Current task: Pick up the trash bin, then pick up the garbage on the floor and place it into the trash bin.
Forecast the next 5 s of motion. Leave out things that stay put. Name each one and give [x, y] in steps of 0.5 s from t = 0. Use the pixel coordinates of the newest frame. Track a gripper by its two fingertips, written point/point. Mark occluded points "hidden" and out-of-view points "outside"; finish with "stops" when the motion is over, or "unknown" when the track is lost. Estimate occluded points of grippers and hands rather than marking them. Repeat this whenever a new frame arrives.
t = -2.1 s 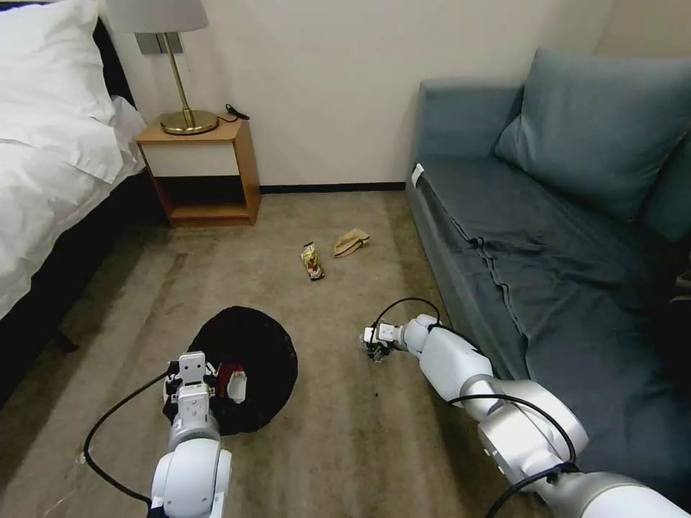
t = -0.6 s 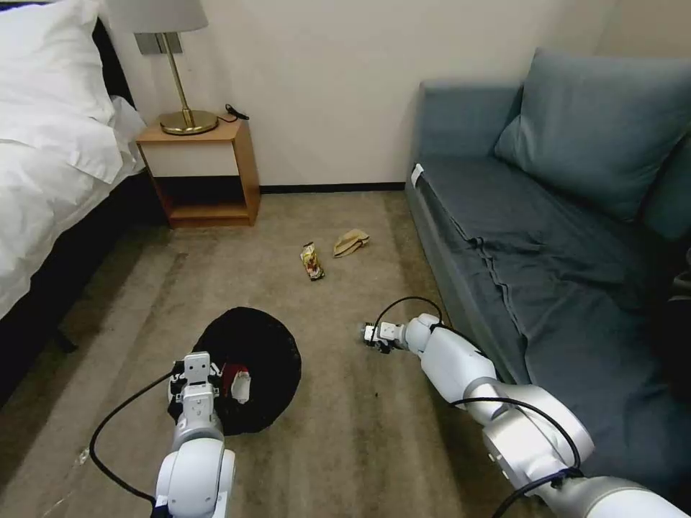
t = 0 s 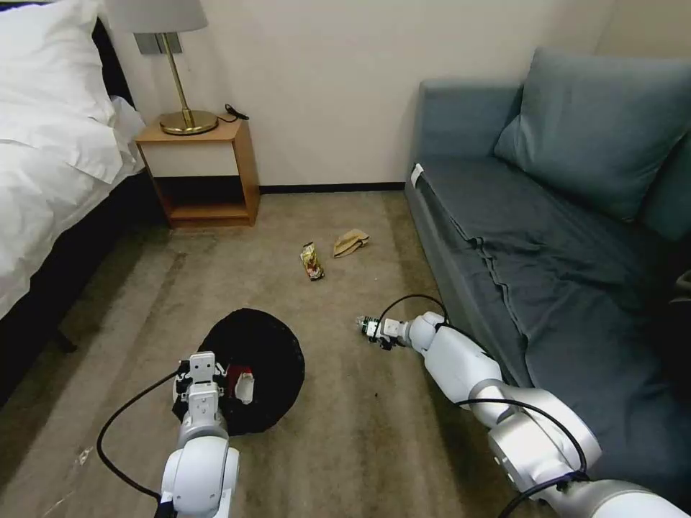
trash bin with black liner: [246, 372] [248, 372] [251, 370] [254, 368] [259, 368] stops
robot's left gripper: [202, 353]/[204, 353] [204, 353]/[206, 353] [210, 352]/[212, 351] [211, 350]/[213, 349] [218, 347]/[220, 347] stops
robot's right gripper: [373, 337]/[373, 337] [385, 313]/[381, 329] [403, 305]/[394, 334] [399, 311]/[389, 340] [399, 321]/[387, 350] [395, 319]/[384, 348] [398, 319]/[386, 347] [398, 320]/[387, 348] [399, 331]/[389, 361] [399, 328]/[389, 357] [398, 342]/[392, 359]

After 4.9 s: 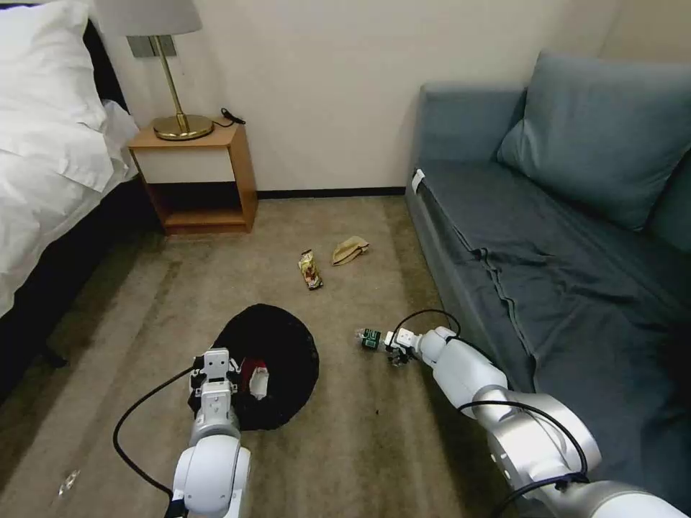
trash bin with black liner: [260, 368] [261, 368] [262, 369] [262, 369] [266, 368] [276, 355] [287, 343] [292, 335] [293, 330] stops
clear plastic bottle with green label: [381, 342] [376, 345] [376, 345] [370, 338] [367, 319] [352, 283] [337, 247] [322, 249] [305, 277] [288, 305] [294, 335]
robot's left gripper: [217, 348]/[219, 348] [218, 348]/[220, 348] [219, 349]/[221, 349] [219, 350]/[221, 350] [224, 349]/[226, 349] [230, 342]/[232, 341] [250, 325]/[251, 325] [246, 315]/[248, 314] [248, 308]/[250, 308] stops
robot's right gripper: [398, 338]/[391, 359] [396, 348]/[393, 356] [395, 348]/[392, 356] [389, 344]/[386, 352] [386, 329]/[381, 335] [384, 301]/[378, 306] [355, 266]/[346, 270] [315, 270]/[305, 274] [296, 305]/[286, 310] [306, 310]/[284, 323] [325, 284]/[288, 303]

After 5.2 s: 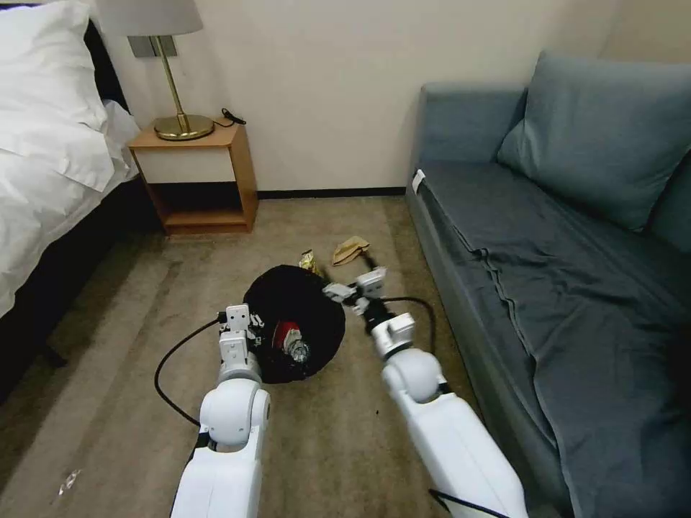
trash bin with black liner: [293, 325] [282, 312] [265, 316] [262, 319] [259, 320] [254, 321] [249, 322] [243, 323] stops
clear plastic bottle with green label: [296, 347] [288, 337] [274, 341] [272, 343] [269, 344] [266, 345] [262, 345] stops
crumpled tan paper: [350, 250] [350, 250] [350, 250] [351, 254] [351, 266] [352, 282] [352, 299] [354, 324] [355, 349] [355, 366] [355, 372]
gold snack wrapper: [310, 270] [310, 270] [310, 270] [310, 274] [309, 288] [308, 307] [307, 327] [304, 356] [302, 384] [301, 403] [300, 409]
robot's left gripper: [245, 307]/[247, 307] [231, 296]/[232, 296] [212, 303]/[214, 302] [210, 304]/[212, 303] [206, 307]/[208, 307] [200, 309]/[202, 308] [196, 309]/[198, 309] [187, 309]/[189, 309] [185, 312]/[187, 311] [188, 313]/[190, 312] [193, 311]/[194, 310]
robot's right gripper: [365, 253]/[325, 266] [410, 274]/[368, 281] [401, 285]/[361, 293] [399, 286]/[360, 295] [399, 288]/[360, 297] [397, 289]/[358, 299] [396, 292]/[357, 302] [390, 294]/[352, 305] [385, 298]/[347, 310] [381, 301]/[344, 314] [369, 297]/[337, 315]

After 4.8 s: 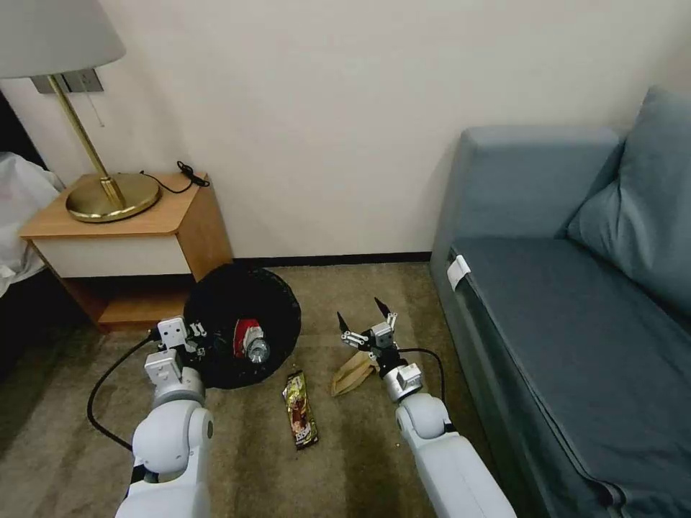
trash bin with black liner: [242, 326] [247, 321] [246, 323] [245, 326] [242, 328] [241, 327] [244, 327] [248, 326] [252, 324] [256, 325] [260, 326]
clear plastic bottle with green label: [257, 349] [262, 342] [261, 345] [259, 348] [258, 349] [257, 348] [260, 347] [263, 347] [267, 346] [270, 346] [274, 346]
crumpled tan paper: [355, 372] [355, 372] [355, 372] [355, 372] [355, 372] [354, 374] [355, 374] [355, 350] [354, 322] [322, 292] [283, 261]
robot's left gripper: [190, 315]/[191, 315] [196, 310]/[198, 310] [193, 315]/[195, 314] [193, 317]/[195, 317] [189, 318]/[191, 317] [187, 317]/[189, 317] [192, 318]/[194, 317] [194, 318]/[196, 317] [198, 315]/[200, 314] [211, 315]/[213, 314] [212, 315]/[213, 315]
robot's right gripper: [373, 300]/[338, 315] [366, 301]/[335, 316] [359, 312]/[346, 344] [352, 342]/[353, 376] [357, 335]/[359, 369] [355, 352]/[358, 382] [358, 368]/[359, 380] [358, 372]/[358, 373] [356, 332]/[356, 332] [362, 250]/[361, 250] [293, 228]/[293, 228]

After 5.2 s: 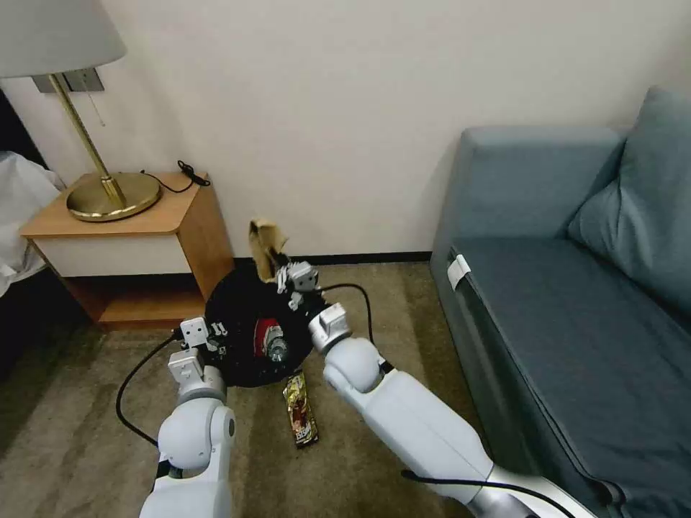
trash bin with black liner: [261, 326] [260, 325] [258, 324] [249, 316] [234, 313] [234, 317] [235, 321] stops
clear plastic bottle with green label: [275, 346] [275, 346] [273, 344] [266, 338] [254, 335] [253, 339] [254, 342] stops
crumpled tan paper: [267, 249] [255, 283] [244, 314] [230, 323] [216, 321] [216, 325] [217, 328] stops
robot's left gripper: [210, 315]/[212, 314] [209, 314]/[211, 313] [208, 313]/[210, 312] [196, 307]/[197, 306] [178, 303]/[180, 303] [182, 311]/[184, 310] stops
robot's right gripper: [274, 251]/[274, 251] [264, 298]/[263, 299] [277, 287]/[254, 302] [342, 243]/[302, 257] [350, 314]/[318, 330] [329, 366]/[301, 388] [317, 377]/[290, 400] [315, 390]/[288, 414] [314, 402]/[289, 426] [306, 410]/[294, 420] [303, 411]/[303, 411]

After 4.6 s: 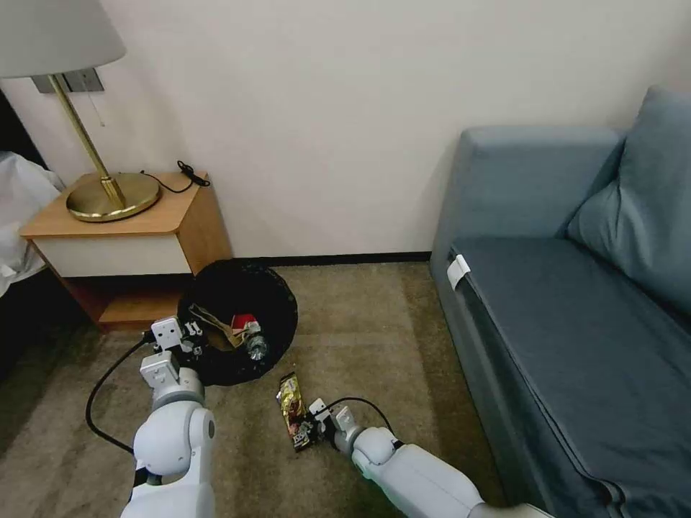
trash bin with black liner: [238, 323] [238, 323] [240, 321] [244, 320] [245, 320] [247, 317] [249, 318] [233, 324] [205, 333] [185, 348] [180, 359]
clear plastic bottle with green label: [255, 343] [256, 344] [259, 343] [263, 341] [263, 342] [266, 340] [267, 340] [254, 342] [231, 343] [215, 352] [211, 362]
crumpled tan paper: [219, 329] [220, 330] [223, 329] [227, 327] [228, 328] [230, 325] [233, 326] [217, 334] [189, 346] [170, 362] [167, 373]
gold snack wrapper: [295, 411] [300, 410] [317, 365] [336, 286] [294, 231] [262, 260] [256, 302] [240, 322] [216, 327] [198, 338] [193, 348]
robot's left gripper: [183, 314]/[185, 314] [184, 315]/[186, 314] [187, 314]/[189, 313] [192, 310]/[194, 309] [192, 314]/[194, 313] [196, 308]/[197, 307] [197, 309]/[199, 309] [199, 314]/[200, 313] [161, 338]/[163, 337] [138, 365]/[139, 364] [135, 375]/[136, 373]
robot's right gripper: [304, 410]/[295, 418] [305, 410]/[304, 410] [331, 367]/[331, 367] [349, 289]/[349, 289] [304, 226]/[304, 226] [268, 270]/[268, 270] [271, 285]/[255, 290] [319, 242]/[279, 248] [393, 273]/[356, 269] [394, 279]/[357, 275] [396, 286]/[359, 281]

